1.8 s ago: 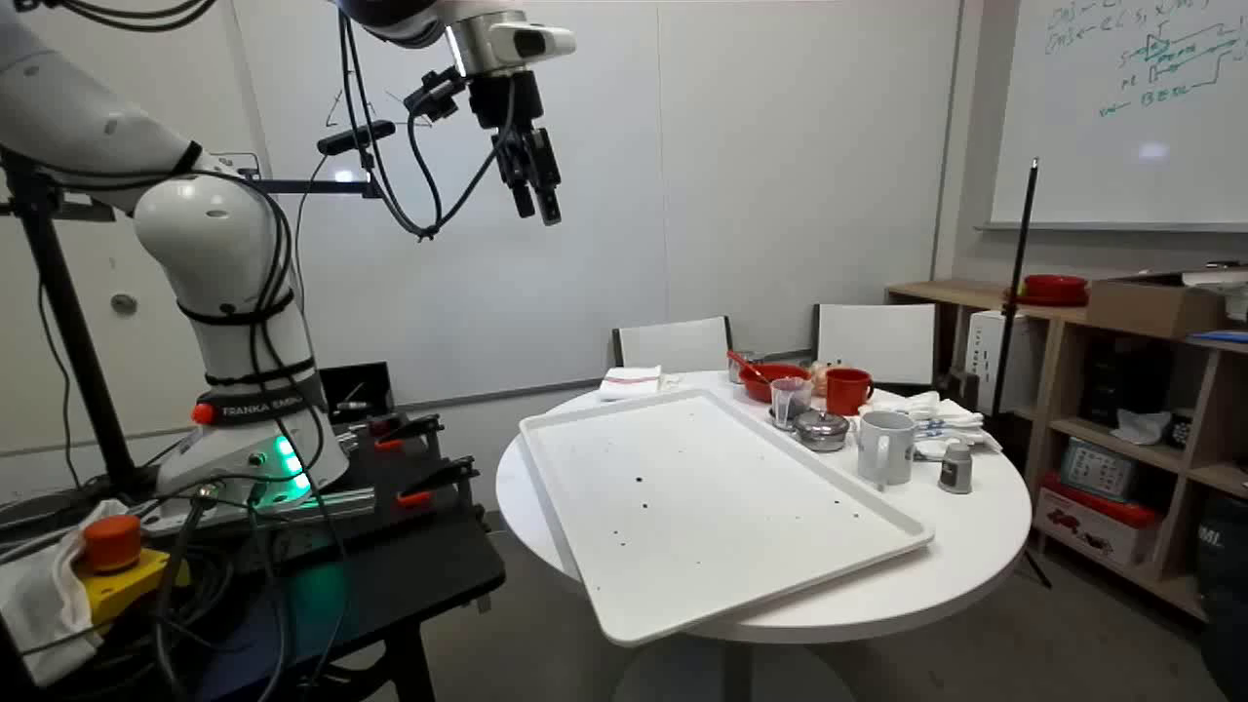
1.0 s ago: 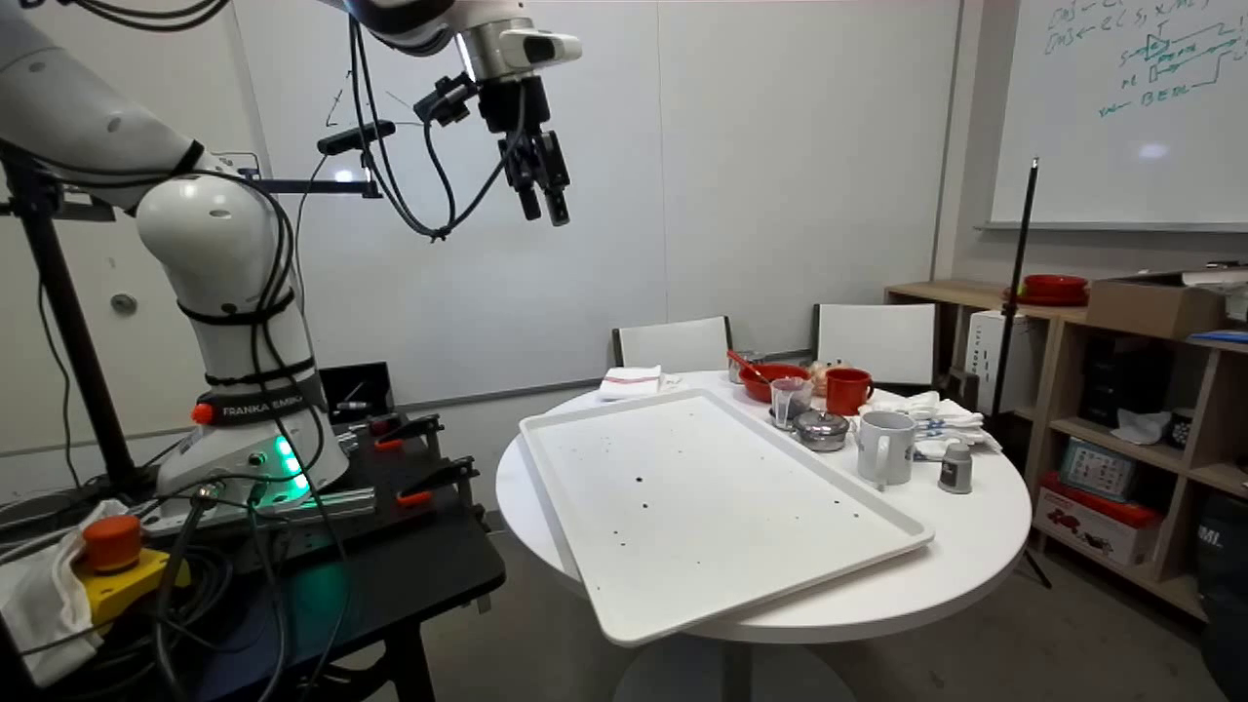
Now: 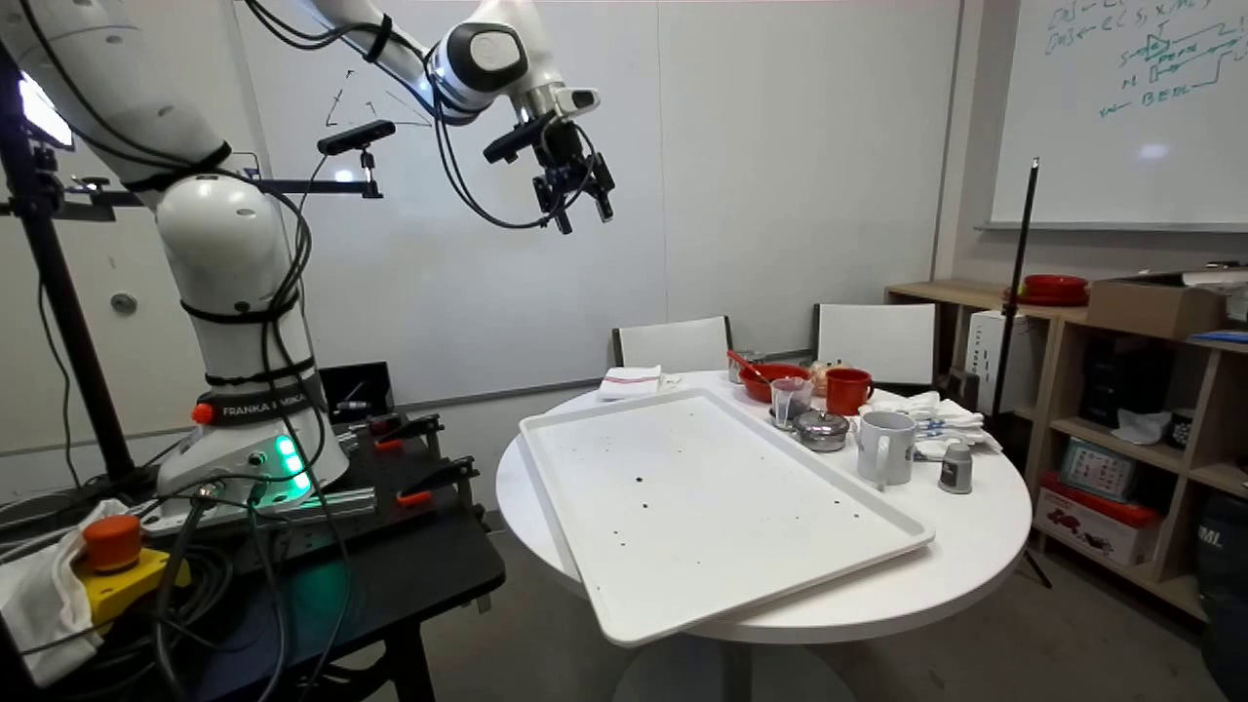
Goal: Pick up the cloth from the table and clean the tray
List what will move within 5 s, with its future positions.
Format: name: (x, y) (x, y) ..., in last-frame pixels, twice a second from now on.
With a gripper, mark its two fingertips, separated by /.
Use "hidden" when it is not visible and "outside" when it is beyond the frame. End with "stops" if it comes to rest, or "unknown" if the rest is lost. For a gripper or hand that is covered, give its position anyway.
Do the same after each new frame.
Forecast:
gripper: (609, 222)/(572, 234) (610, 221)/(573, 234) (613, 231)/(575, 241) (626, 250)/(588, 254) (643, 271)/(607, 270) (632, 291)/(597, 290) (642, 315)/(608, 317) (646, 335)/(610, 337) (642, 335)/(606, 338) (651, 346)/(615, 349) (653, 355)/(619, 356)

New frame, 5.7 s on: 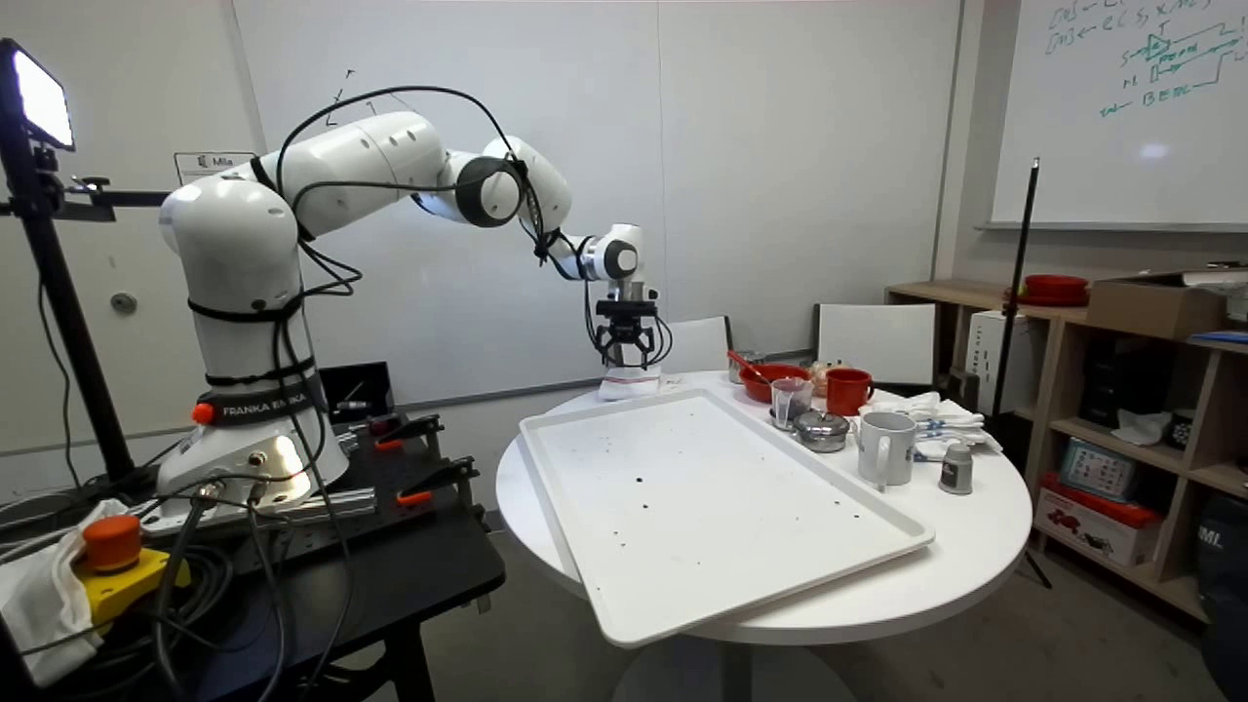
gripper: (643, 368)/(609, 367) (647, 376)/(613, 373) (645, 383)/(611, 378) (636, 388)/(603, 382) (624, 393)/(608, 390) (622, 390)/(611, 388) (636, 392)/(606, 388) (649, 390)/(614, 389) (645, 391)/(628, 391) (637, 391)/(636, 391) (634, 369)/(633, 369)

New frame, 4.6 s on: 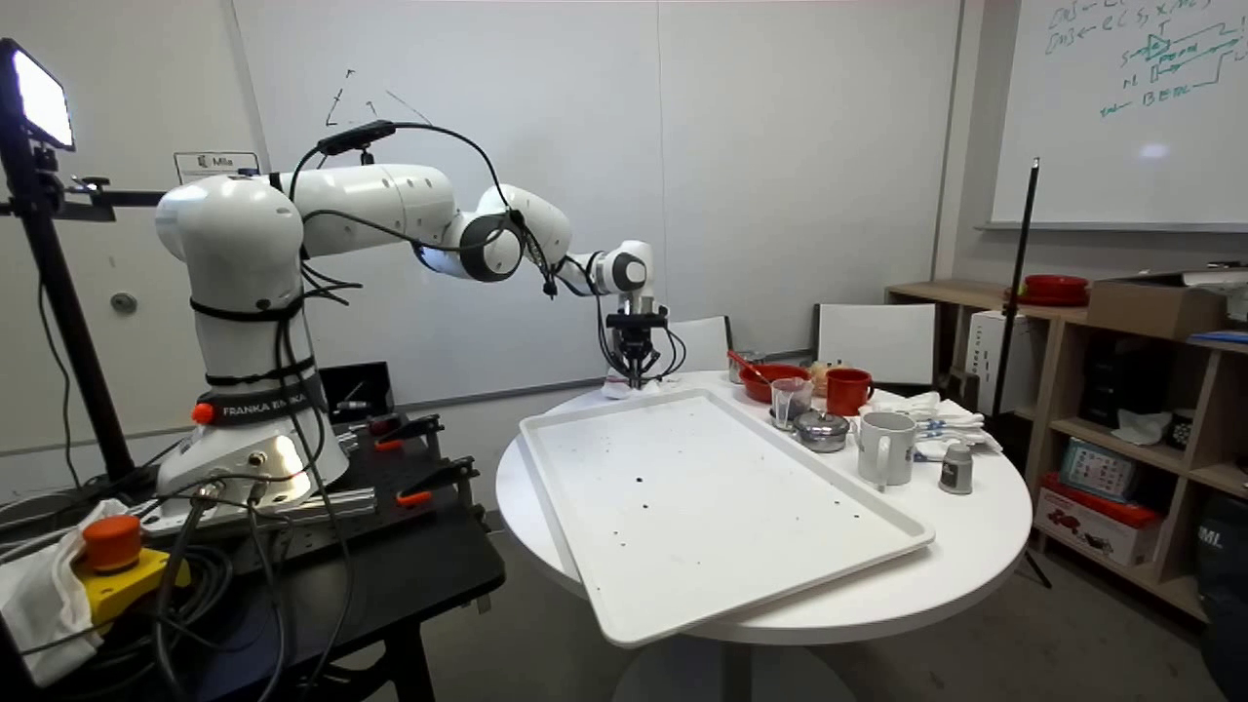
white cloth with red stripes: (632, 384) (630, 370) (632, 354) (639, 332) (650, 304) (668, 295) (677, 309) (672, 329) (665, 348) (667, 358) (668, 367)
gripper: (637, 390)/(636, 390) (633, 360)/(632, 360) (631, 334)/(630, 334) (639, 299)/(639, 299) (651, 262)/(651, 262) (672, 259)/(671, 259) (685, 271)/(684, 271) (677, 290)/(676, 289) (675, 307)/(674, 307) (680, 329)/(680, 328) (681, 332)/(681, 332)

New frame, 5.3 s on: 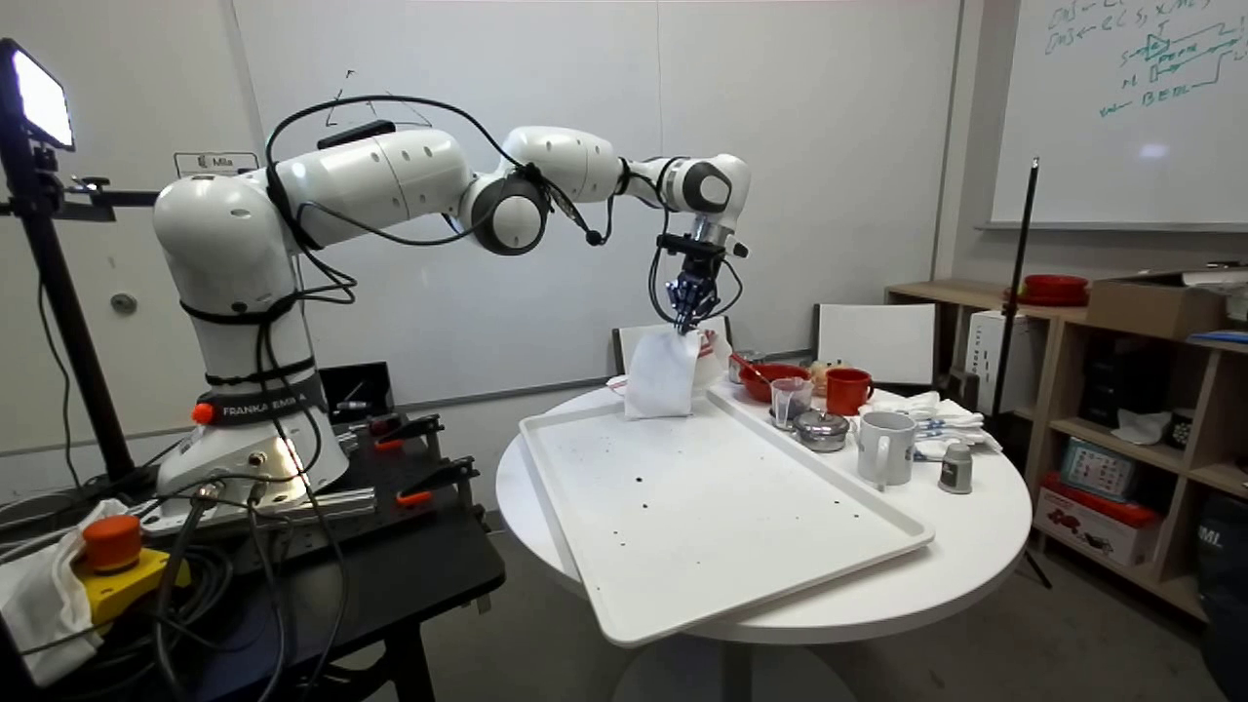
white cloth with red stripes: (669, 372) (665, 394) (671, 407) (671, 414) (661, 411) (683, 425) (716, 454) (709, 436) (684, 408) (688, 409) (704, 425)
gripper: (681, 335)/(680, 335) (678, 371)/(677, 371) (683, 399)/(682, 399) (677, 412)/(676, 412) (665, 408)/(664, 408) (686, 423)/(685, 423) (720, 459)/(719, 458) (716, 434)/(715, 434) (679, 397)/(678, 396) (682, 394)/(681, 394) (701, 420)/(700, 420)

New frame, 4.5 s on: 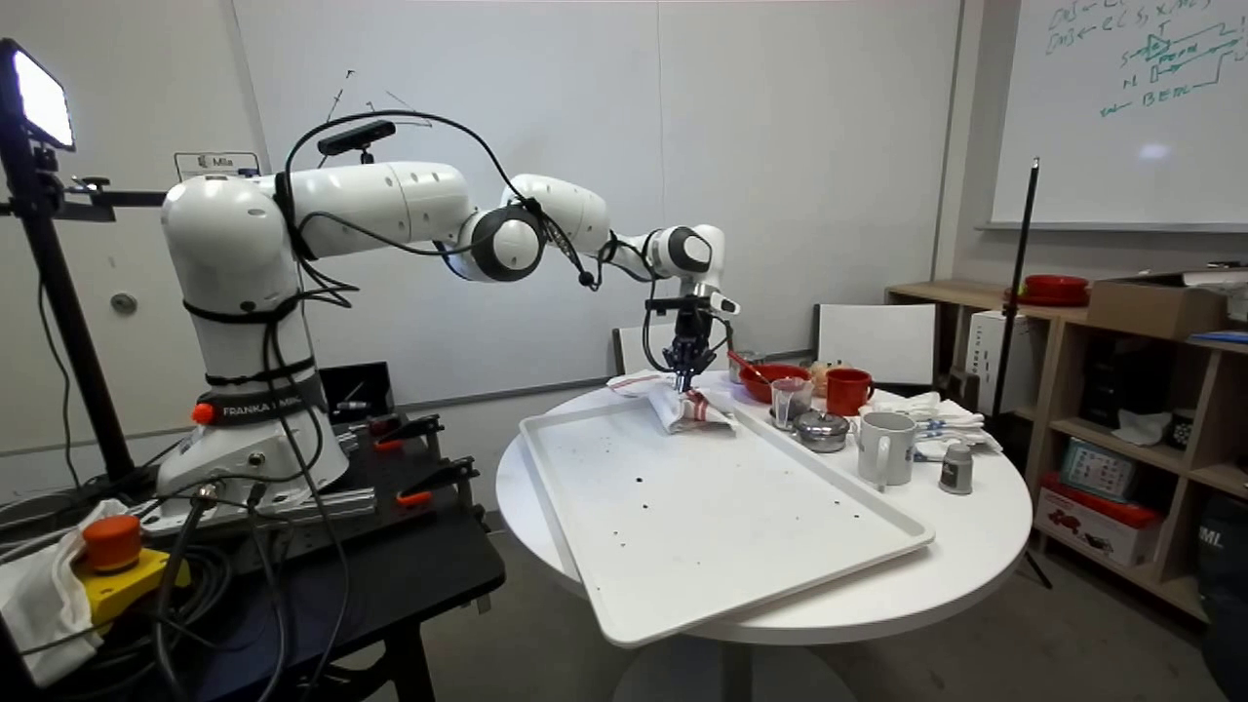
white cloth with red stripes: (688, 409) (705, 427) (720, 449) (729, 446) (732, 446) (748, 455) (778, 476) (794, 490) (795, 491) (805, 501) (819, 515)
gripper: (683, 395)/(682, 395) (702, 423)/(701, 423) (719, 451)/(719, 450) (745, 457)/(744, 457) (748, 456)/(747, 456) (766, 469)/(765, 468) (783, 488)/(783, 487) (794, 504)/(794, 503) (794, 503)/(794, 502) (803, 508)/(802, 507) (818, 528)/(818, 527)

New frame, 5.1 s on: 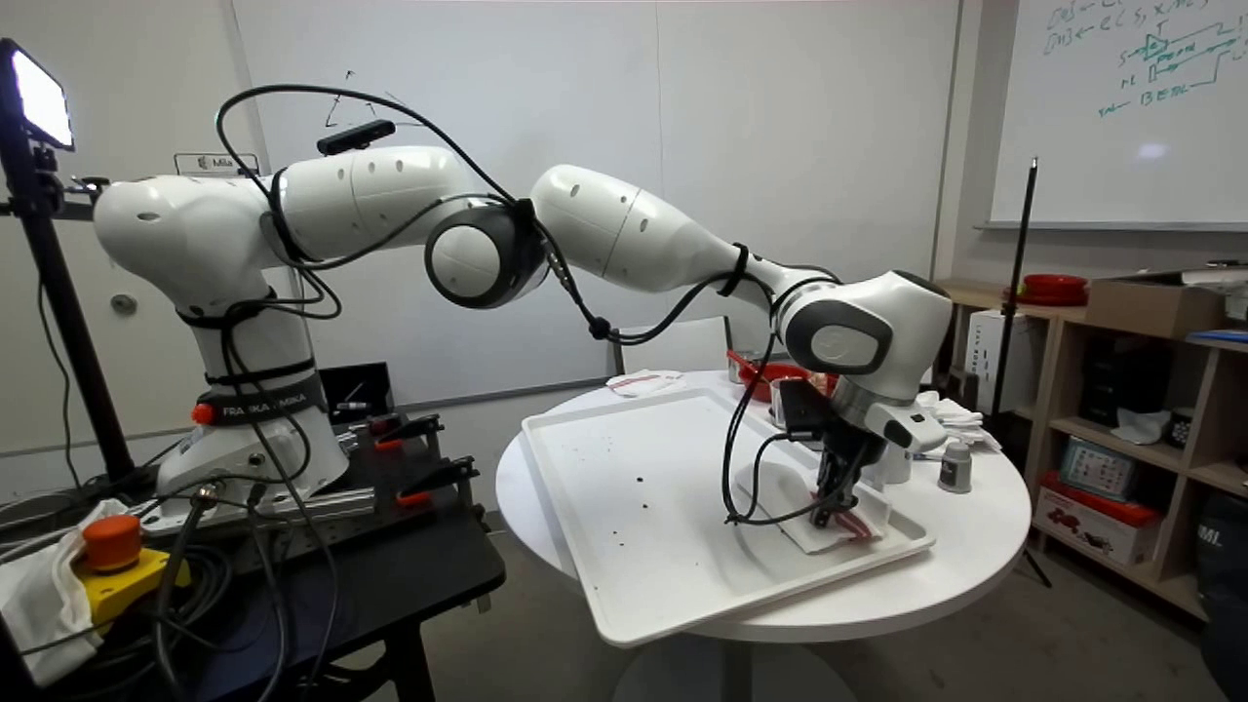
white cloth with red stripes: (821, 517) (819, 508) (811, 505) (802, 502) (792, 497) (782, 490) (770, 484) (758, 481) (733, 478) (697, 475) (649, 469)
gripper: (818, 528)/(818, 527) (812, 519)/(812, 518) (812, 518)/(812, 518) (812, 517)/(811, 516) (809, 512)/(808, 511) (803, 502)/(802, 502) (791, 495)/(790, 495) (780, 494)/(779, 493) (763, 492)/(762, 492) (727, 485)/(726, 485) (673, 477)/(672, 477)

